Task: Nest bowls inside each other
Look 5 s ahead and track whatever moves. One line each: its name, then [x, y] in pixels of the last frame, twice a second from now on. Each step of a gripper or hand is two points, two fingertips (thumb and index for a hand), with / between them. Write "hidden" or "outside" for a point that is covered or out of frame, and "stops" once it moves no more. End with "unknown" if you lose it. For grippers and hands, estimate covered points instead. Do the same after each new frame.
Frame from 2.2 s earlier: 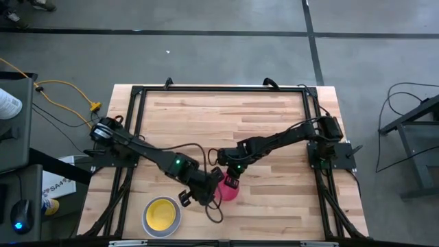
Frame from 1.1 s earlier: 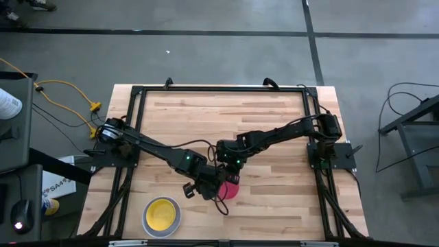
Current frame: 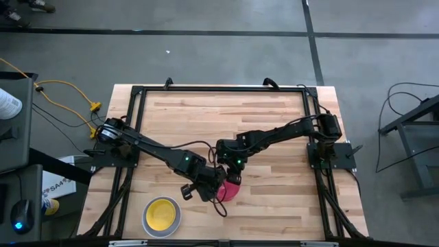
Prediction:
pink translucent bowl: [226, 187] [224, 187] [221, 185] [215, 189] [193, 196] [172, 202] [162, 208] [160, 212] stops
robot's left gripper: [212, 188]/[212, 188] [211, 189]/[211, 189] [210, 189]/[210, 189] [204, 194]/[204, 194] [186, 203]/[186, 203] [166, 215]/[166, 215] [157, 222]/[157, 222] [156, 227]/[156, 227] stops
robot's right gripper: [229, 181]/[229, 180] [231, 188]/[232, 184] [232, 182]/[234, 178] [235, 175]/[237, 171] [231, 166]/[233, 161] [228, 169]/[230, 164] [227, 172]/[228, 167] [227, 178]/[229, 173] [228, 185]/[230, 179] [227, 189]/[228, 183] [226, 188]/[228, 182]

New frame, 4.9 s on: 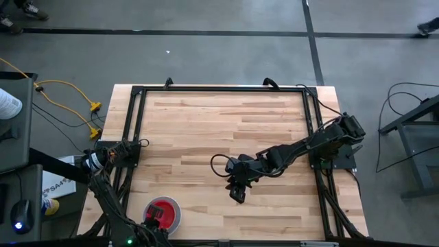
robot's left gripper: [156, 226]/[154, 230] [158, 226]/[156, 230] [161, 222]/[159, 226] [172, 212]/[170, 216] [176, 207]/[175, 211] [173, 198]/[171, 203] [165, 193]/[164, 198] [157, 193]/[156, 198] stops
robot's right gripper: [226, 188]/[228, 182] [226, 188]/[228, 182] [222, 188]/[223, 183] [220, 189]/[221, 183] [218, 186]/[219, 180] [228, 176]/[227, 169] [257, 175]/[254, 169] [273, 168]/[269, 163] [282, 164]/[278, 159] [282, 164]/[278, 159] [285, 170]/[280, 165]

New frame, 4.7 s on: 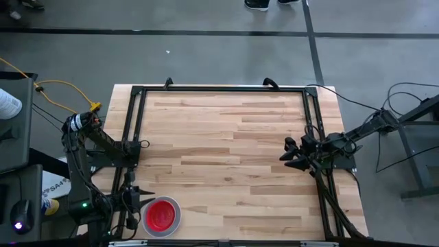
robot's left gripper: [155, 194]/[155, 198] [156, 197]/[156, 201] [156, 199]/[156, 203] [156, 201]/[156, 206] [157, 202]/[156, 206] [160, 201]/[160, 206] [164, 192]/[165, 196] [163, 190]/[164, 194] [164, 202]/[163, 206] [174, 206]/[173, 210] [188, 193]/[188, 197]

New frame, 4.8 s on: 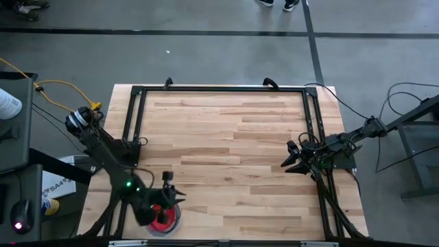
robot's left gripper: [185, 196]/[184, 200] [184, 191]/[183, 195] [174, 179]/[173, 183] [169, 178]/[167, 182] [164, 182]/[162, 186] [163, 181]/[161, 185] [163, 182]/[161, 186] [151, 195]/[148, 198] stops

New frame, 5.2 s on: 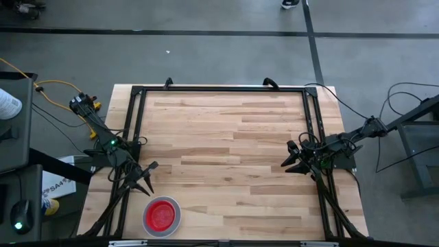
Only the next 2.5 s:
human hand: outside outside [3, 231]/[9, 219] [6, 222]/[11, 208] [5, 224]/[8, 211] [5, 224]/[8, 211]

